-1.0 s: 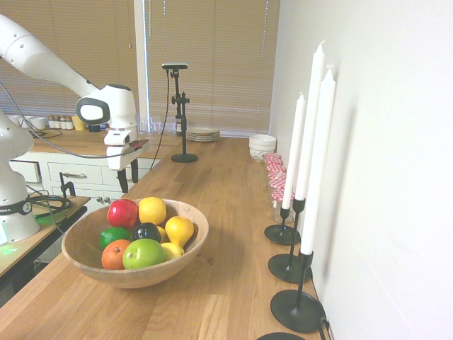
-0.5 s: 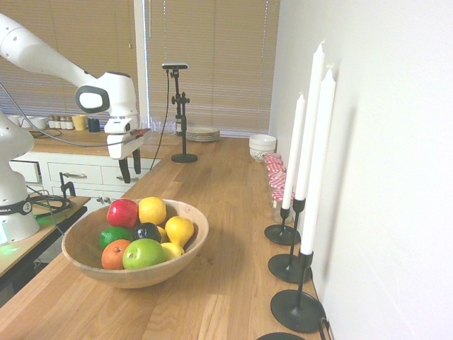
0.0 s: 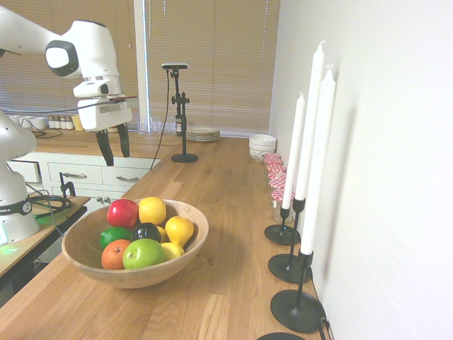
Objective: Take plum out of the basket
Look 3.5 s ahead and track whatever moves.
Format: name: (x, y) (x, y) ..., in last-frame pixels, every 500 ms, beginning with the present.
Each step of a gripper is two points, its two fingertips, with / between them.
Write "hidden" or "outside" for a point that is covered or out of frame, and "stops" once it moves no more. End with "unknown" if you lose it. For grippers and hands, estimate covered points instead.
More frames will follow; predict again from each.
dark plum: (147, 234) (147, 234) (146, 236) (145, 237) (148, 234) (151, 230) (159, 195) (183, 157)
robot gripper: (110, 165)/(126, 157) (104, 189)/(128, 175) (119, 216)/(142, 201) (134, 244)/(155, 227) (138, 242)/(158, 226) (139, 241)/(154, 228) (149, 208)/(162, 195) (178, 166)/(183, 155)

